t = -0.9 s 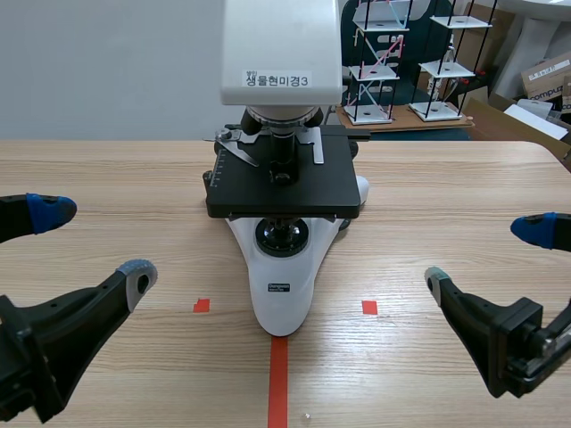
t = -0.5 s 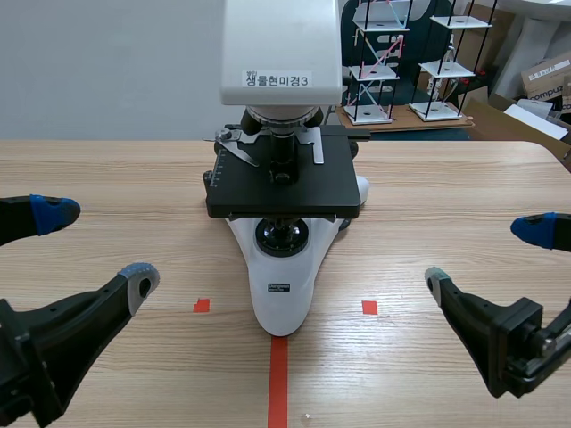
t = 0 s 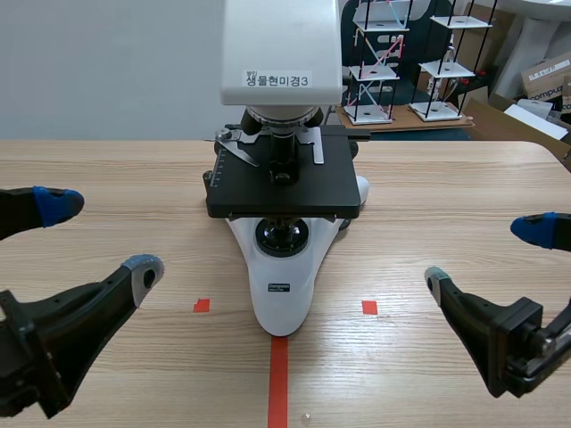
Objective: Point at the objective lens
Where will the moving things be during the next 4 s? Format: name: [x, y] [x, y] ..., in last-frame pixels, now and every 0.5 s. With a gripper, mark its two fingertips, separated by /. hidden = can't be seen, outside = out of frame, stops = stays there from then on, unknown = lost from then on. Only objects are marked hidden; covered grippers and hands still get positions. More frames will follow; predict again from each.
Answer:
robot's left gripper: [82, 210]/[149, 261] [152, 180]/[179, 204] [205, 176]/[205, 176] [238, 155]/[238, 155] [233, 174]/[233, 174] stops

